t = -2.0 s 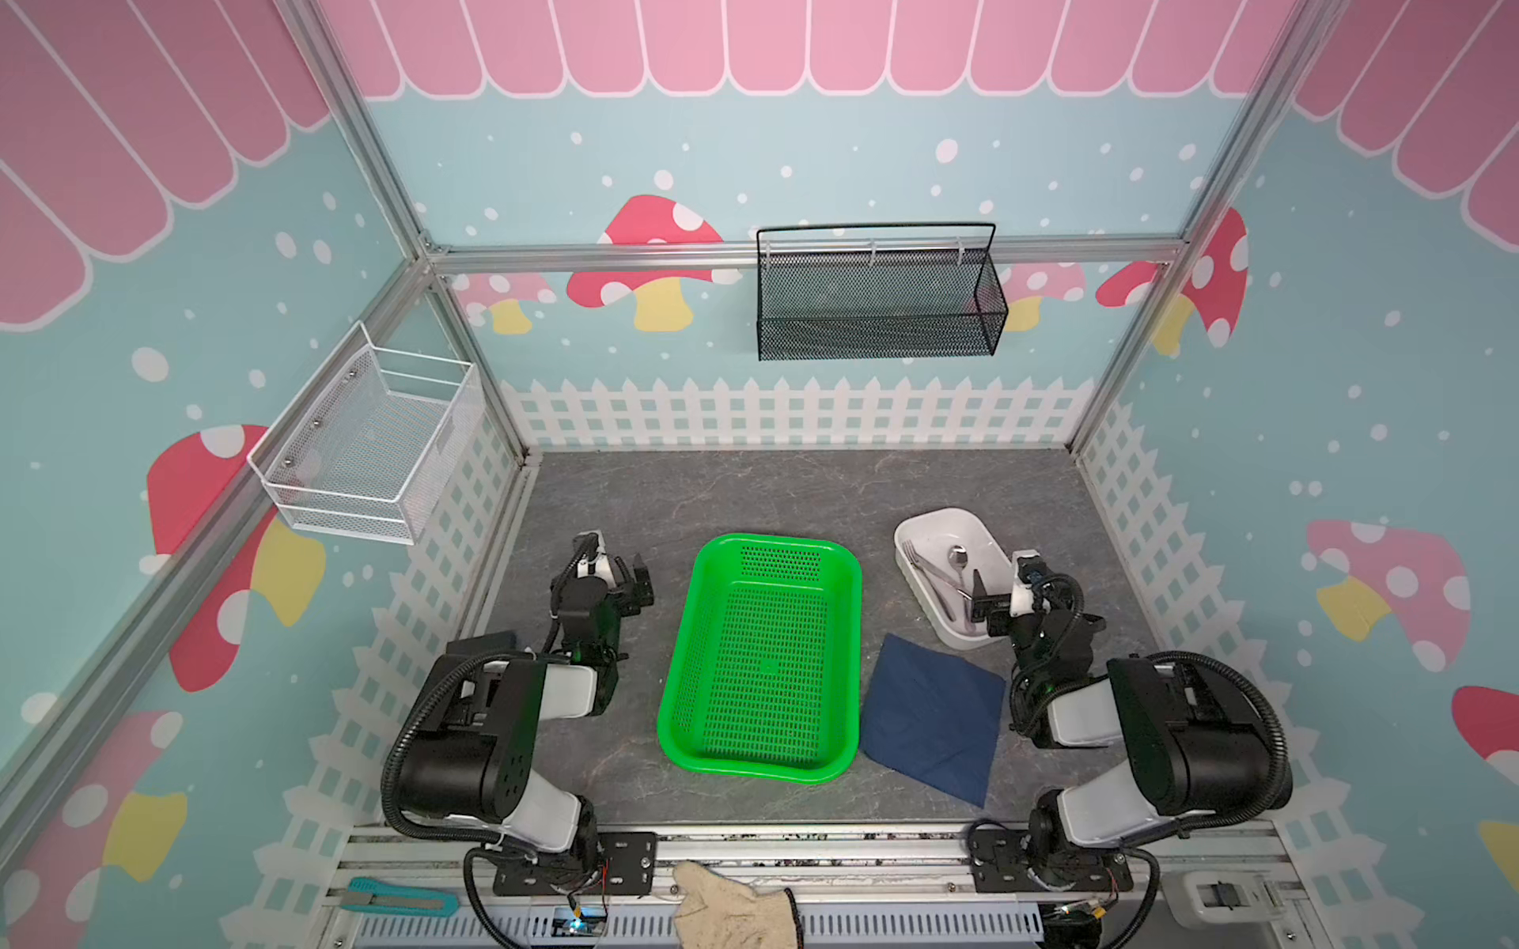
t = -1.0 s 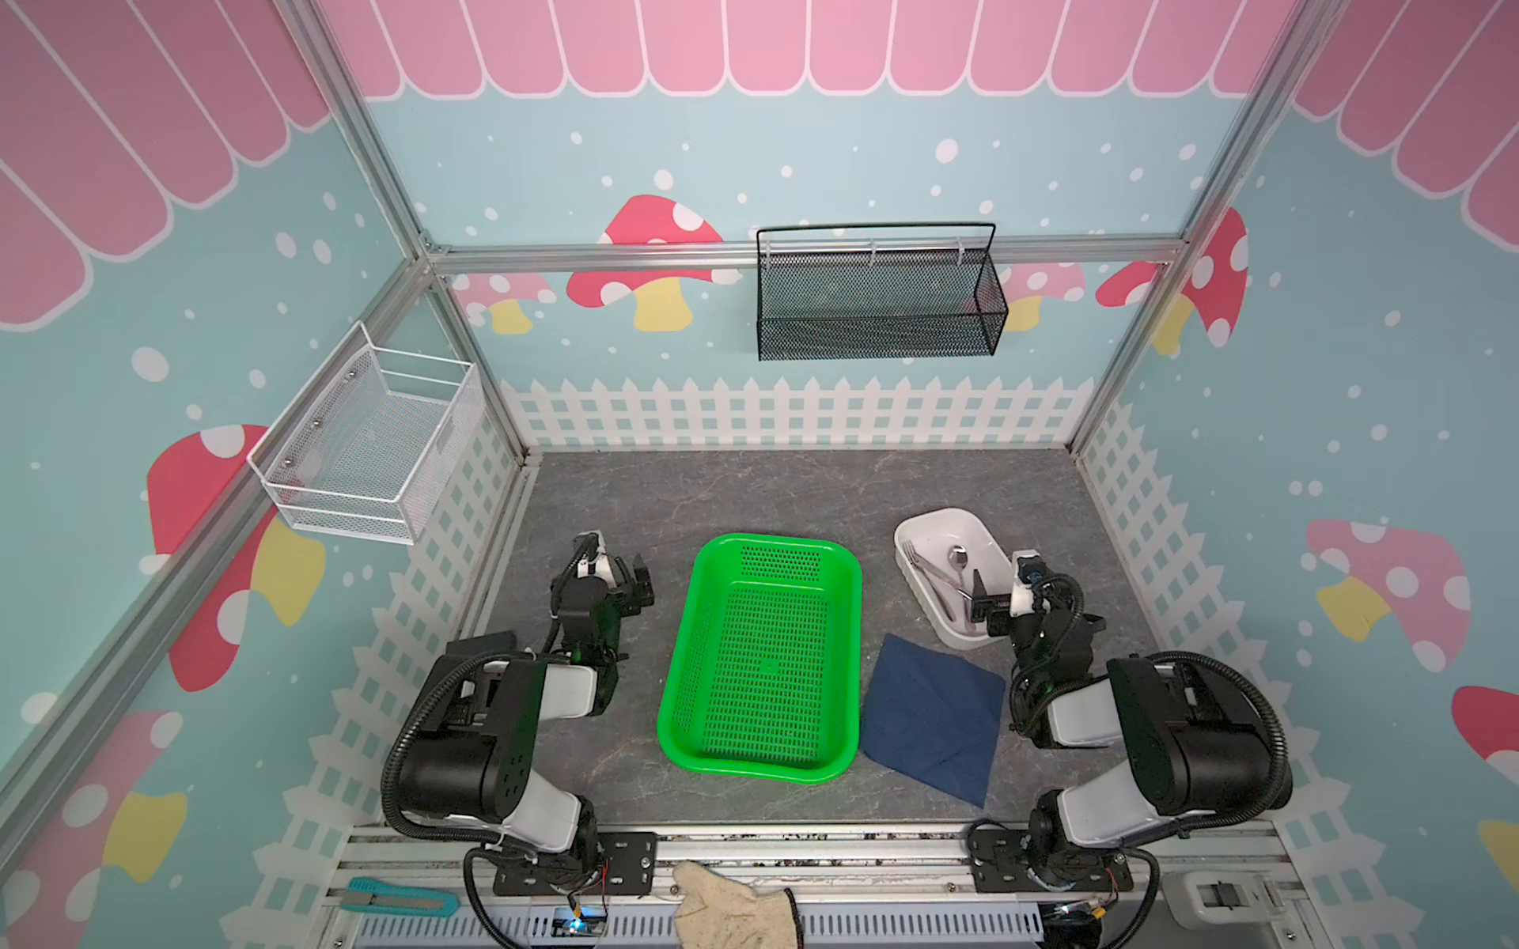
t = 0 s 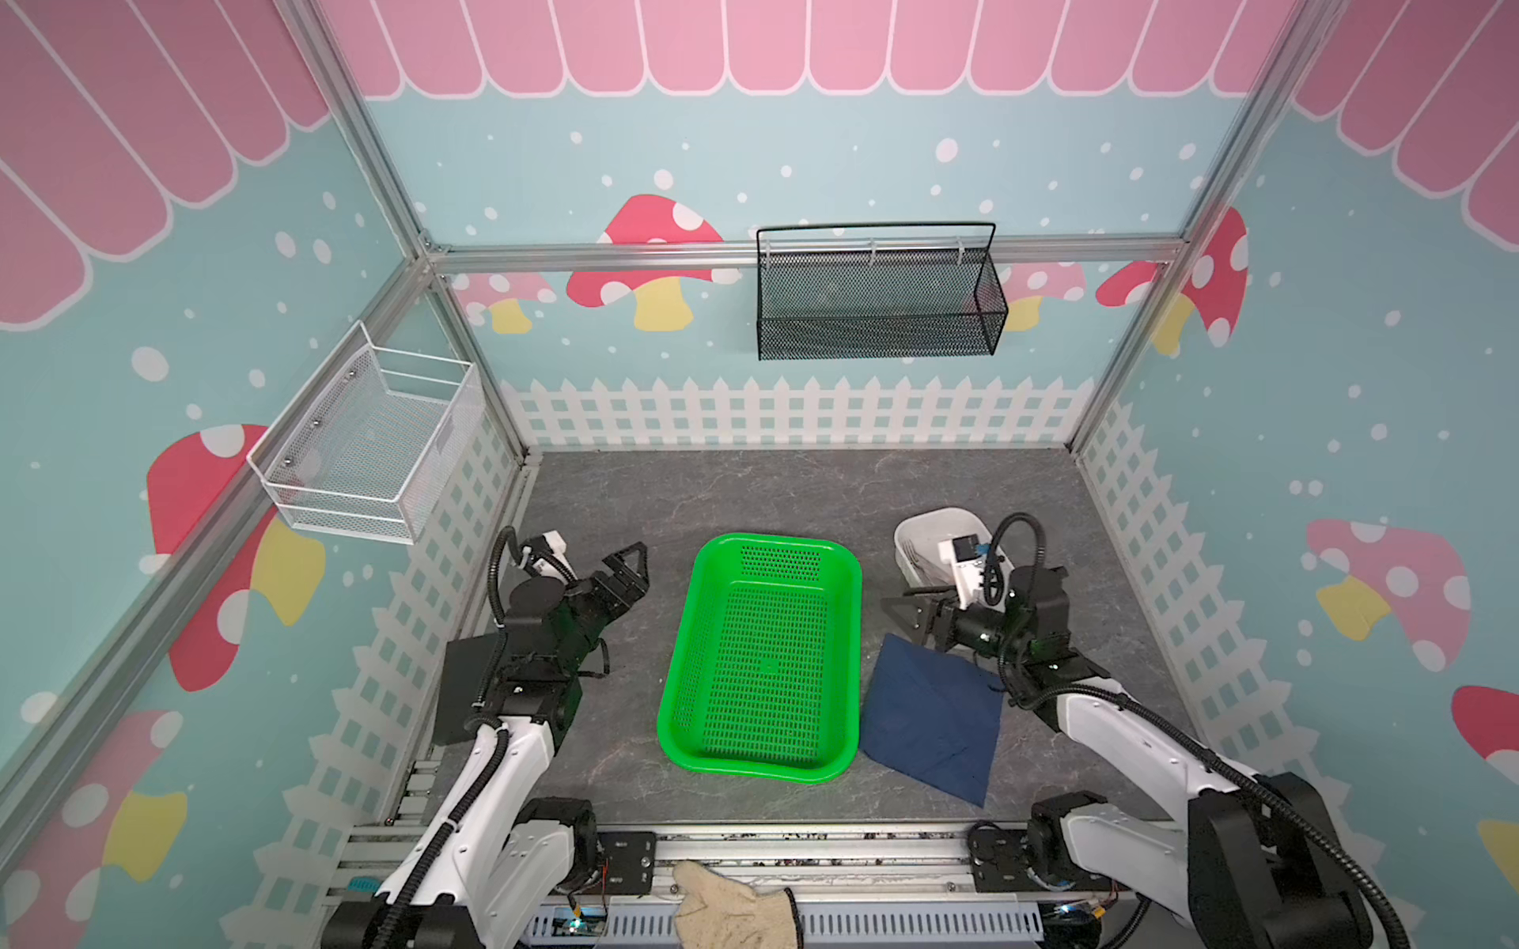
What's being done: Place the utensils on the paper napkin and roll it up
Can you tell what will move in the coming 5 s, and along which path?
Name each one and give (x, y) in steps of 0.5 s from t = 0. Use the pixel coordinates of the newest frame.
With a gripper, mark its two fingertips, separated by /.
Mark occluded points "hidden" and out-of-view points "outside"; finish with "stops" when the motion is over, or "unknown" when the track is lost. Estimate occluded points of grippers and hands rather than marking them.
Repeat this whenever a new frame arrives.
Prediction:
green plastic basket: (764, 655) (764, 655) (766, 619) (741, 552) (727, 516) (731, 515) (733, 510) (731, 503) stops
dark blue paper napkin: (933, 716) (933, 716) (931, 716) (930, 716) (930, 716) (930, 716) (923, 715) (910, 712) (882, 705) (857, 699) (839, 694)
robot's left gripper: (606, 574)/(642, 548) (632, 613)/(667, 586) (636, 606)/(673, 582) (640, 609)/(679, 587) (654, 616)/(693, 596) (707, 629)/(752, 621) (729, 622)/(773, 611) (715, 584)/(758, 566) (697, 595)/(738, 581) (749, 645)/(779, 641) (794, 694)/(818, 692)
robot's right gripper: (882, 603)/(902, 595) (839, 647)/(852, 648) (839, 610)/(845, 612) (811, 533)/(816, 537) (789, 504)/(793, 507) (849, 526)/(867, 528) (883, 706)/(901, 706) (873, 708)/(890, 708) (806, 694)/(822, 692) (829, 649)/(846, 648) (858, 686)/(872, 687)

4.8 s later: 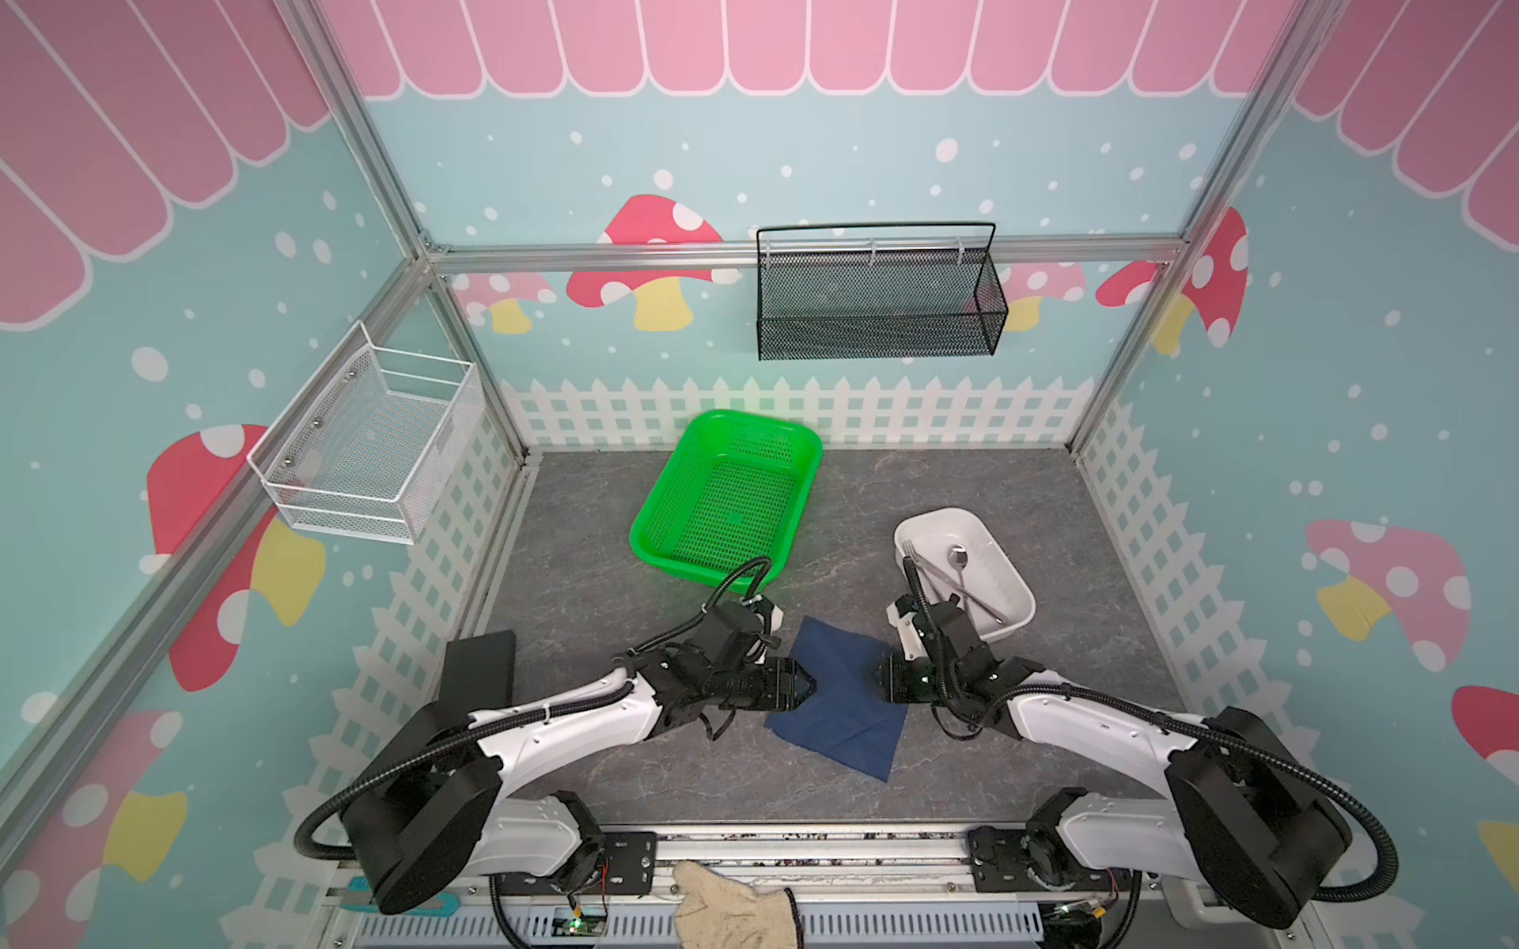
dark blue paper napkin: (843, 695) (832, 692) (818, 686) (812, 683) (807, 679) stops
white plastic tray: (964, 577) (964, 577) (964, 577) (964, 577) (964, 577) (964, 577) (961, 578) (947, 580) (936, 582) stops
metal spoon: (961, 586) (961, 586) (961, 586) (961, 586) (961, 586) (961, 586) hidden (938, 591) stops
robot's left gripper: (786, 687)/(814, 687) (780, 698)/(804, 695) (751, 676)/(775, 672) (756, 676)/(780, 673) (755, 692)/(781, 687) (743, 678)/(772, 671) (734, 652)/(766, 647) (736, 641)/(768, 637) (725, 629)/(758, 623) (738, 603)/(774, 599) (739, 606)/(782, 604)
robot's right gripper: (863, 676)/(877, 676) (851, 684)/(864, 685) (831, 682)/(844, 682) (843, 663)/(857, 663) (846, 667)/(856, 666) (838, 652)/(853, 650) (918, 583)/(944, 586) (896, 598)/(916, 599) (871, 600)/(890, 600) (919, 568)/(940, 567) (922, 592)/(940, 588)

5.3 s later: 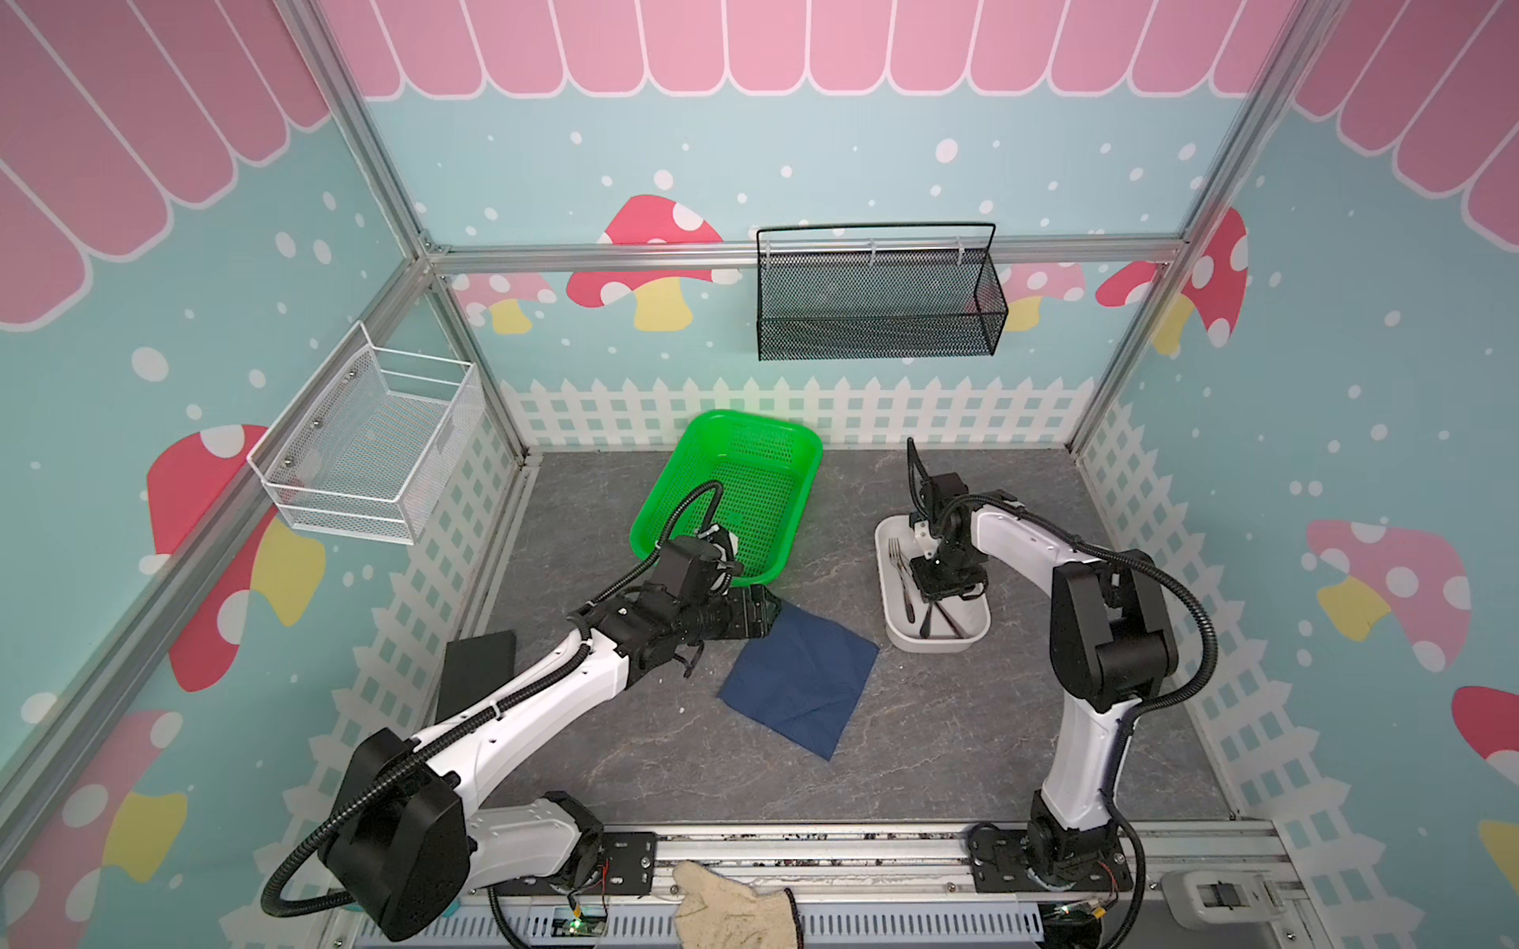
metal knife: (930, 595) (933, 595) (930, 595) (930, 591) (928, 587) (928, 582) (928, 581) (926, 579) (869, 608) (829, 630) (819, 637)
robot's left gripper: (737, 608)/(780, 606) (735, 607)/(777, 605) (733, 607)/(776, 604) (733, 605)/(775, 603) (732, 607)/(775, 604) (741, 607)/(781, 603) (853, 589)/(890, 587) (868, 591)/(904, 587) (819, 590)/(855, 586) (747, 618)/(782, 611) (726, 619)/(761, 609)
robot's right gripper: (925, 599)/(942, 594) (926, 606)/(940, 603) (928, 601)/(934, 600) (928, 593)/(933, 592) (925, 591)/(930, 590) (924, 585)/(930, 584) (919, 586)/(926, 586) (918, 578)/(924, 578) (866, 598)/(873, 598) (811, 637)/(818, 636) (797, 649)/(804, 649)

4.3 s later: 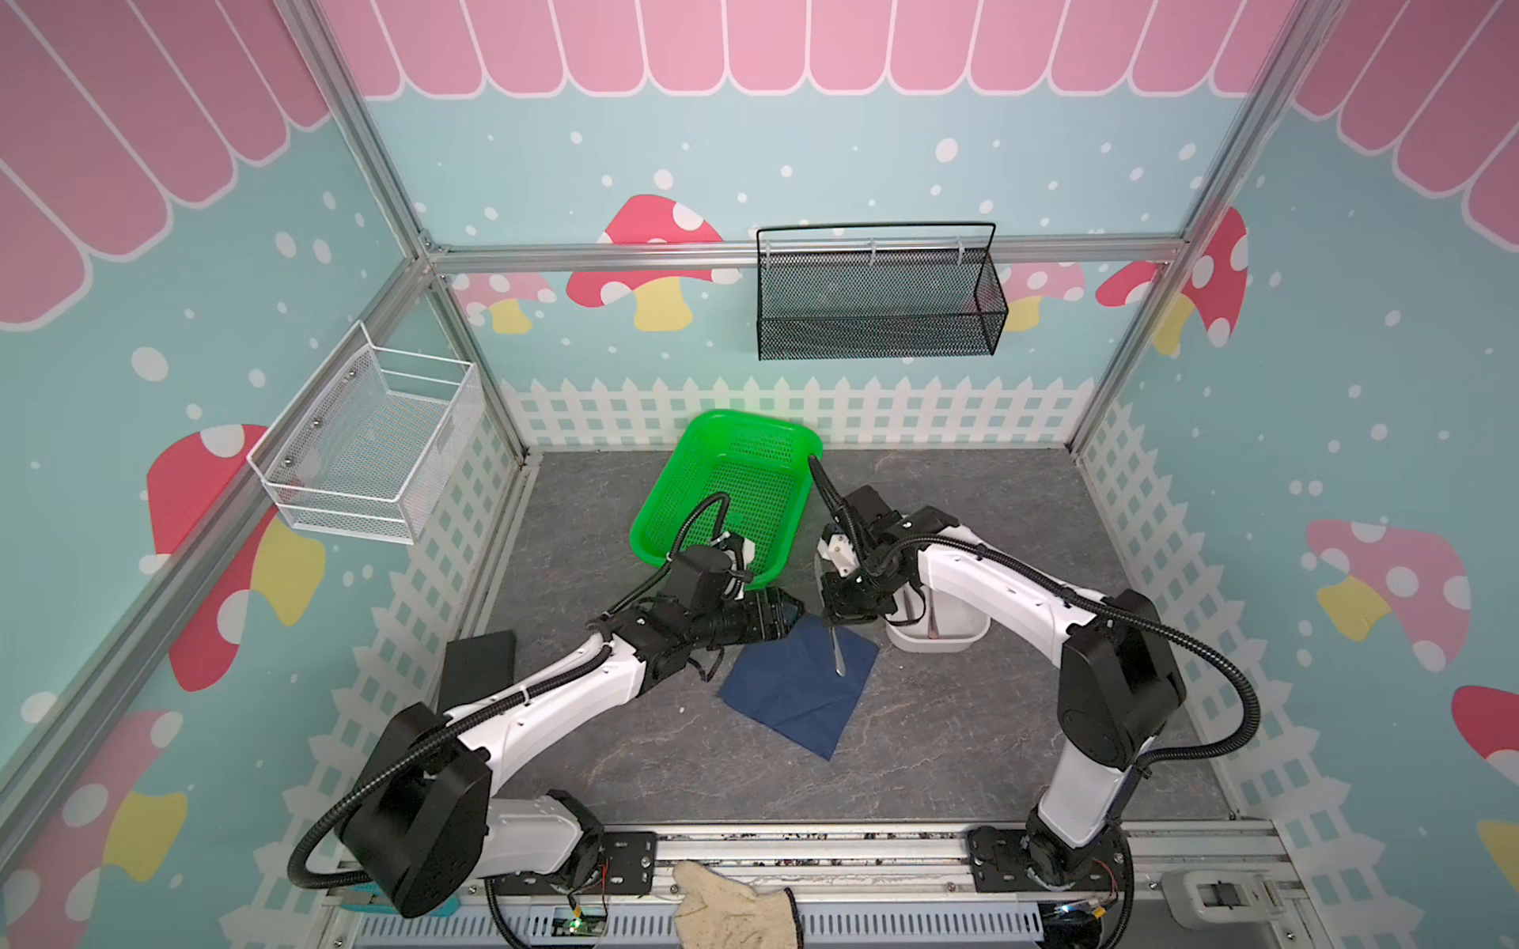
metal knife: (833, 626) (823, 634) (812, 642) (802, 650) stops
robot's left gripper: (767, 614)/(803, 609) (731, 620)/(766, 611) (721, 620)/(755, 610) (719, 620)/(754, 609) (720, 621)/(754, 610) (720, 622)/(755, 611) (720, 623)/(754, 611) (727, 615)/(760, 603) (748, 585)/(779, 571) (797, 578)/(830, 568) (802, 582)/(835, 572)
robot's right gripper: (825, 622)/(832, 621) (797, 643)/(804, 642) (797, 649)/(804, 648) (797, 647)/(804, 647) (793, 646)/(804, 645) (797, 653)/(804, 652) (794, 654)/(803, 652) (821, 617)/(836, 614) (922, 576)/(940, 578) (921, 586)/(937, 587) (923, 595)/(936, 594)

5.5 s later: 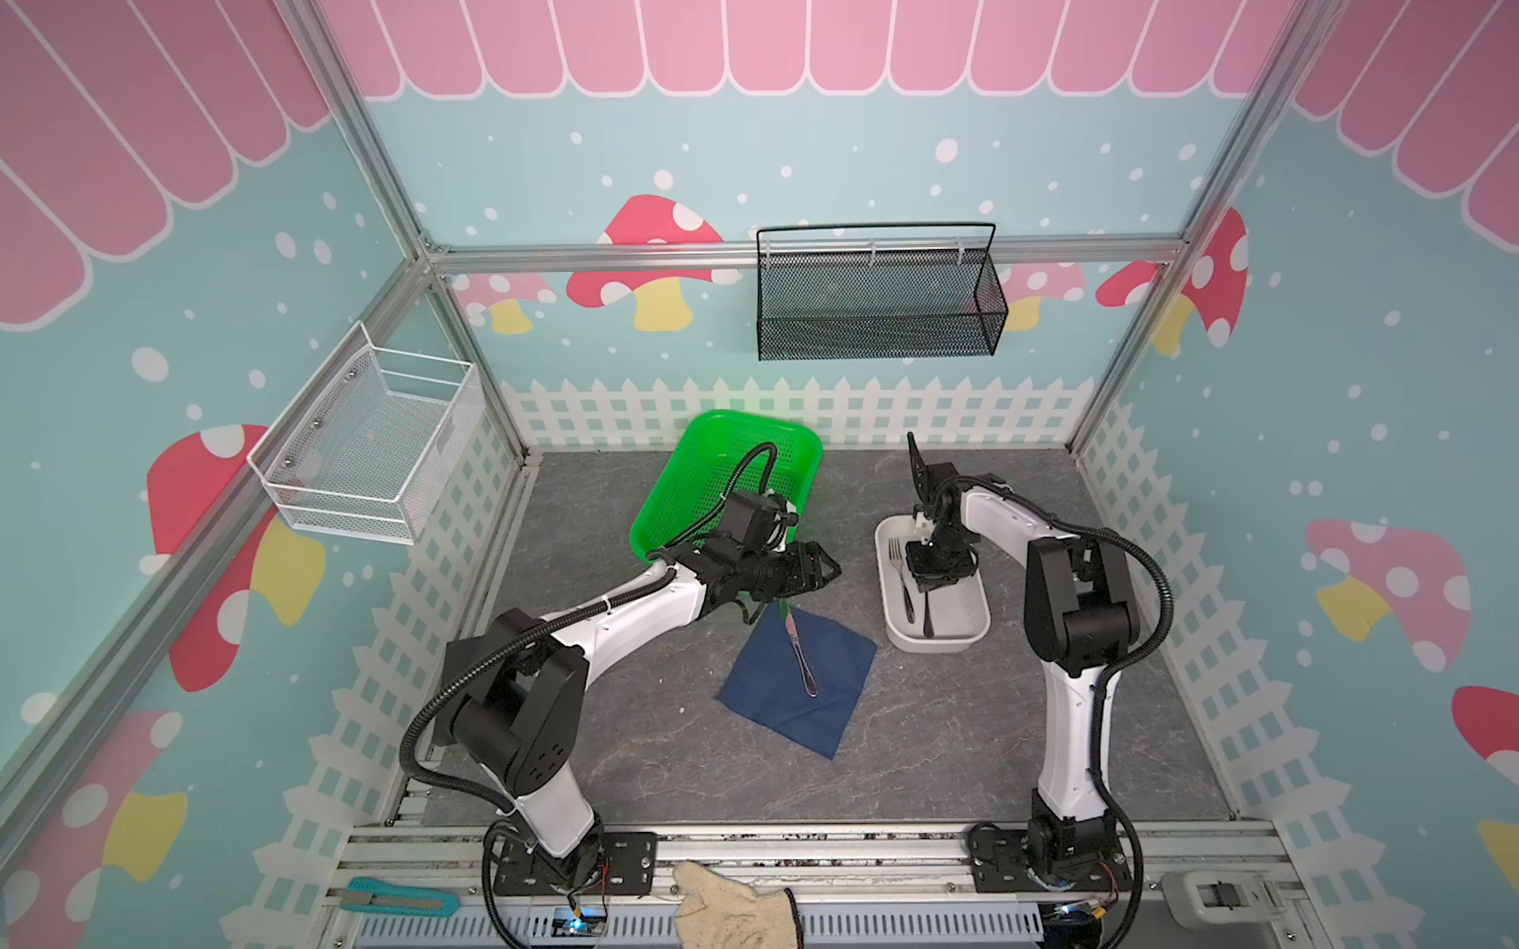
metal spoon: (926, 593) (928, 591) (928, 589) (928, 585) (918, 572) (858, 604) (807, 643) (794, 651) stops
robot's left gripper: (806, 580)/(838, 571) (806, 582)/(839, 573) (806, 582)/(839, 573) (805, 583)/(838, 574) (801, 587)/(834, 577) (775, 585)/(808, 574) (747, 606)/(780, 593) stops
robot's right gripper: (921, 590)/(929, 590) (923, 589)/(927, 589) (922, 587)/(925, 587) (922, 585)/(925, 584) (916, 562)/(920, 562) (848, 593)/(851, 593) (801, 634)/(805, 634) (786, 639)/(790, 638) stops

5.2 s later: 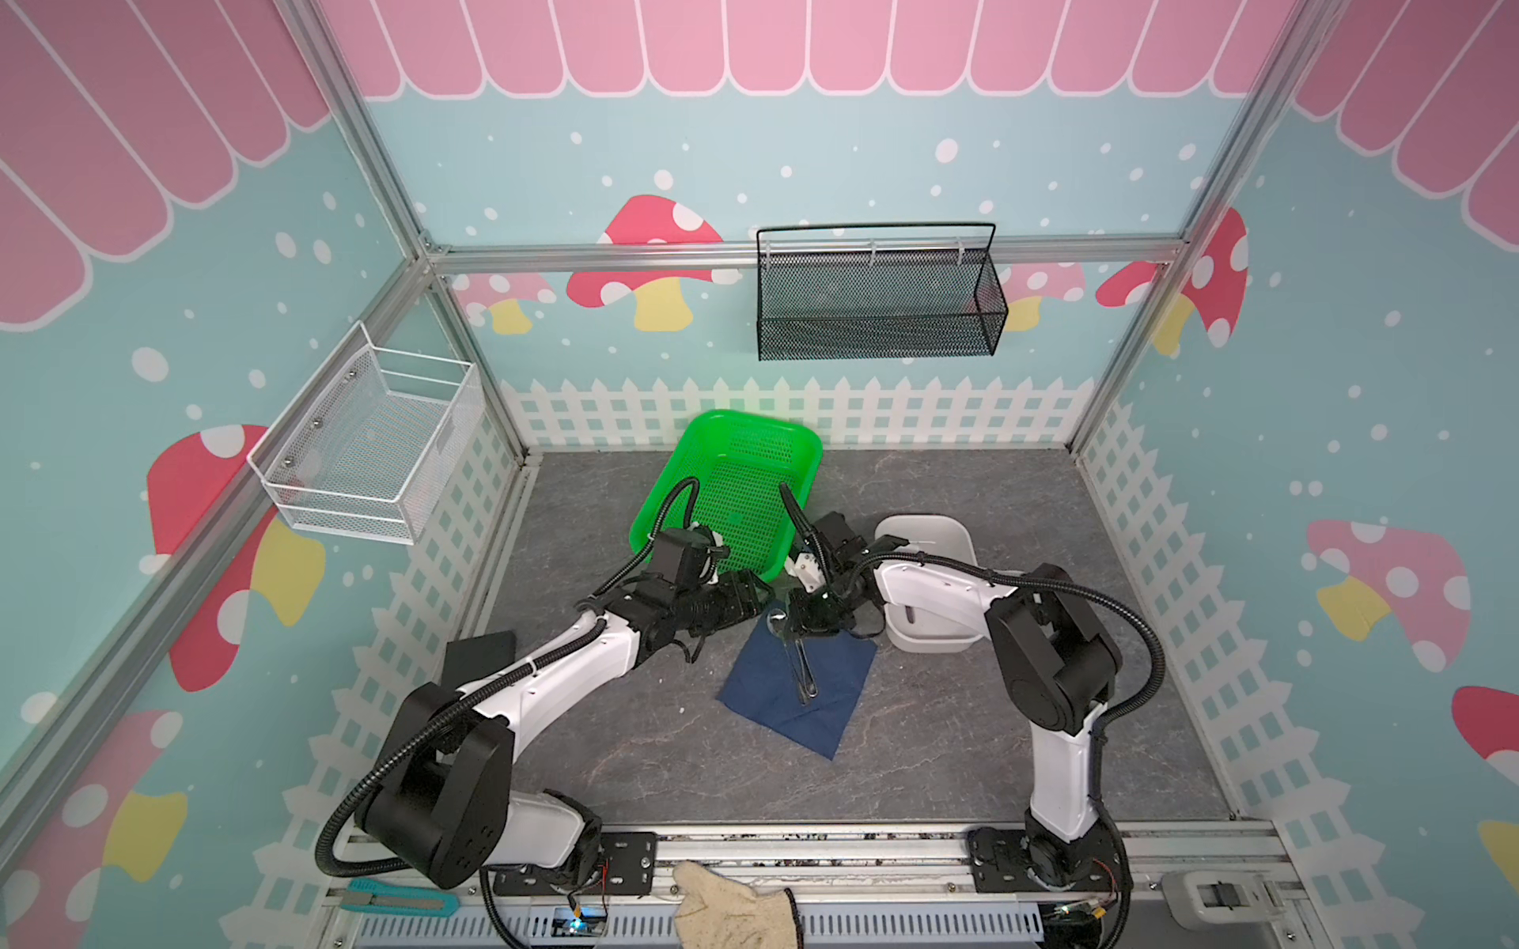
robot's left gripper: (740, 608)/(773, 593) (763, 601)/(796, 588) (821, 592)/(859, 583) (842, 590)/(882, 581) stops
robot's right gripper: (785, 634)/(794, 633) (829, 589)/(838, 588) (907, 571)/(917, 572) (907, 583)/(918, 584) (896, 584)/(908, 584) stops

